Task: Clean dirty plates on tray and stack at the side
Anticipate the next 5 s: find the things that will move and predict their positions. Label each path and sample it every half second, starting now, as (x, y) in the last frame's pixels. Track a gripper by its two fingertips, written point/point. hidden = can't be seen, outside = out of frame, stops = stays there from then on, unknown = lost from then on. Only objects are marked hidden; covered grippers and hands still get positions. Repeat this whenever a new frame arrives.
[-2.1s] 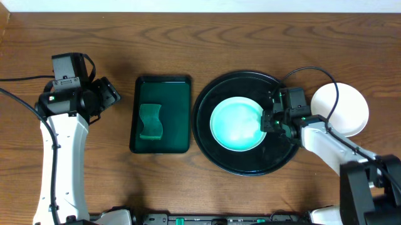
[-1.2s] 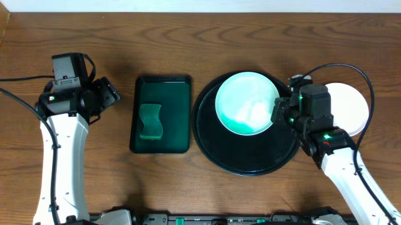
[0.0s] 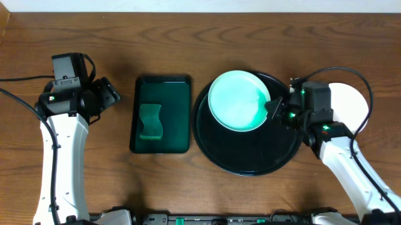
mint green plate: (239, 101) (237, 97) (235, 94) (225, 92) (191, 92) (172, 83) (160, 75) (160, 71) stops
robot's right gripper: (266, 104)/(266, 104) (274, 115)/(274, 115) (281, 95)/(281, 95) (254, 88)/(254, 88) (216, 86)/(216, 86) (198, 71)/(198, 71) (184, 62)/(184, 62) (175, 62)/(175, 62) (171, 62)/(171, 62) stops

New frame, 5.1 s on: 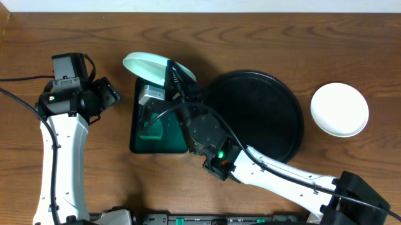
mint green plate: (159, 70) (159, 73) (177, 80) (219, 82) (268, 78) (317, 86) (364, 103) (355, 110) (345, 108) stops
robot's right gripper: (171, 62)/(171, 62) (176, 63)/(176, 63) (206, 76)/(206, 76) (223, 77)/(223, 77) (288, 77)/(288, 77) (358, 101)/(358, 101) (393, 121)/(393, 121) (381, 127)/(381, 127) (365, 125)/(371, 133) (328, 108)/(343, 119) (259, 112)/(275, 111)

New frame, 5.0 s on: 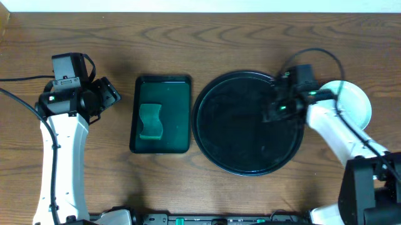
robot's right gripper: (259, 112)/(275, 111) (235, 120)/(253, 111) (233, 122)/(257, 109) (233, 122)/(257, 109) (233, 122)/(257, 109) (234, 121)/(259, 109) (239, 111)/(266, 97) (260, 99)/(295, 80) (306, 116)/(354, 104) (308, 125)/(356, 117) (295, 125)/(336, 117)

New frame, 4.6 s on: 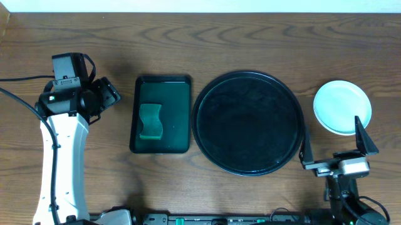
robot's left gripper: (87, 108)/(110, 93) (87, 108)/(110, 93) (87, 108)/(110, 93) (87, 108)/(110, 93) (87, 108)/(110, 93) (87, 108)/(110, 93) (87, 108)/(110, 93) (86, 108)/(109, 93) (66, 110)/(92, 92) (54, 124)/(83, 106) (43, 155)/(75, 138)
robot's right gripper: (306, 125)/(354, 117) (296, 124)/(336, 118) (303, 126)/(339, 129) (302, 127)/(337, 129) stops

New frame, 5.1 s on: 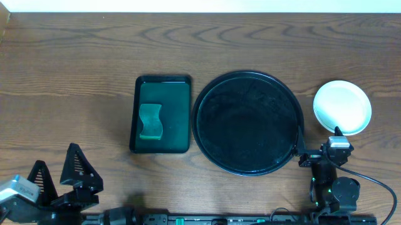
robot's left gripper: (42, 160)/(74, 144) (57, 196)/(88, 181) (66, 211)/(97, 200) (49, 162)/(77, 157) (58, 128)/(83, 128) (78, 121)/(100, 119) (97, 121)/(117, 118) (110, 132)/(130, 125) (109, 132)/(132, 126) stops

